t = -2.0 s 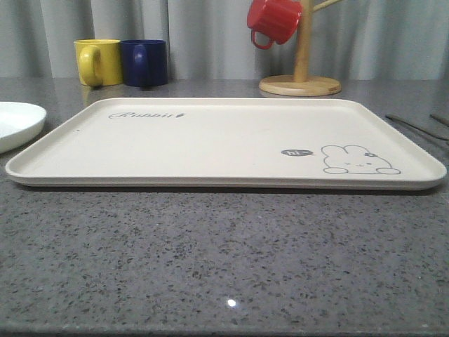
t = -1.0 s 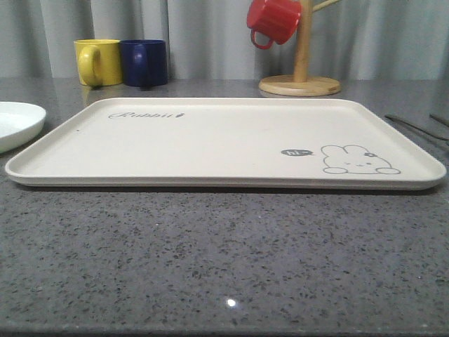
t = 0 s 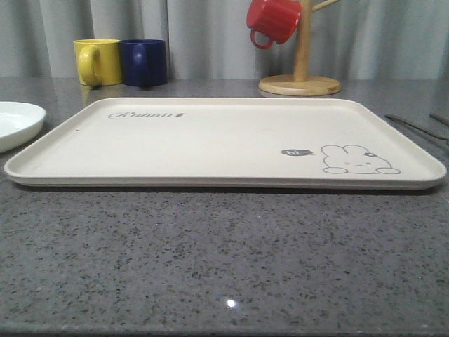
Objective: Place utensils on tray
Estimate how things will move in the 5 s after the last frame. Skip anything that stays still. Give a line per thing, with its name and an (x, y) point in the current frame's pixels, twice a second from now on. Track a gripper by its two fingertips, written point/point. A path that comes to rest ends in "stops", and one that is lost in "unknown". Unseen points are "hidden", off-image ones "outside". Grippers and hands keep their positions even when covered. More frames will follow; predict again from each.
white round plate: (19, 125) (19, 125) (19, 125) (19, 125) (23, 120) (54, 99) (102, 68) (160, 108) (165, 127) stops
robot's left gripper: outside outside outside outside outside outside outside (77, 44)/(78, 43) (75, 65)/(89, 61) outside outside

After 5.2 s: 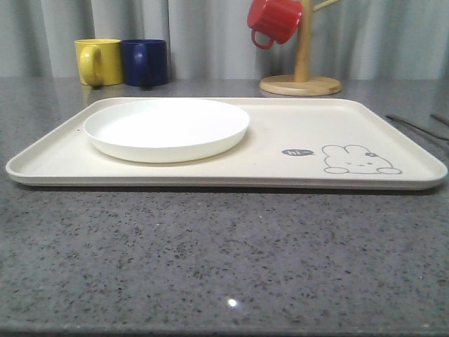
silver metal fork: (418, 128) (418, 128) (418, 128) (418, 128) (418, 128) (418, 128) (418, 128) (392, 119) (347, 103) (307, 126) (286, 141)
robot's right gripper: outside outside outside outside outside (409, 96)/(448, 101) (412, 125)/(446, 128) (428, 116)/(433, 117) (359, 58)/(364, 59) (289, 107)/(294, 108) (268, 120)/(286, 124)

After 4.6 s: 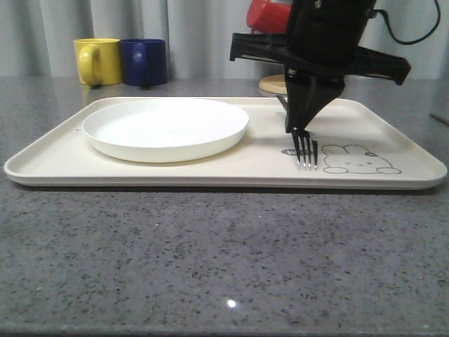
silver metal fork: (299, 136) (283, 143) stops
pair of metal chopsticks: (441, 119) (441, 119) (441, 119) (441, 119) (441, 119) (441, 119) (439, 119) (438, 90) (379, 110) (320, 139) (319, 145)
robot's right gripper: (285, 113)/(290, 114) (264, 119)/(290, 124) (324, 35)/(355, 38) outside outside outside outside outside (344, 65)/(354, 68) (302, 119)/(312, 121) (294, 122)/(318, 126)

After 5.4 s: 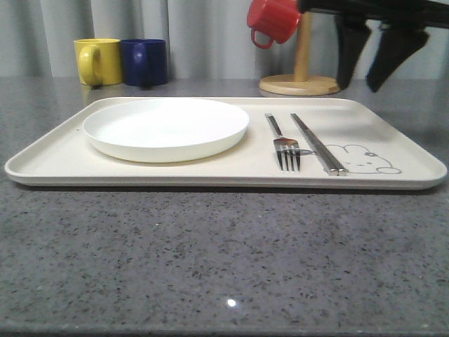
silver metal spoon: hidden hidden hidden hidden hidden hidden (386, 110) (374, 131) (364, 148) stops
robot's right gripper: (331, 73)/(358, 77) outside outside outside outside outside (348, 90)/(354, 91) (341, 118)/(346, 118) (333, 116)/(353, 119) (351, 79)/(380, 80) outside

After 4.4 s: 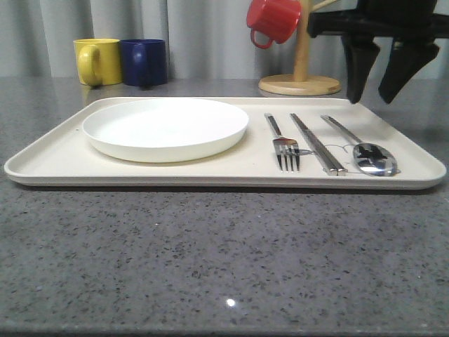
robot's right gripper: (344, 87)/(373, 89) outside outside outside outside outside outside outside stops

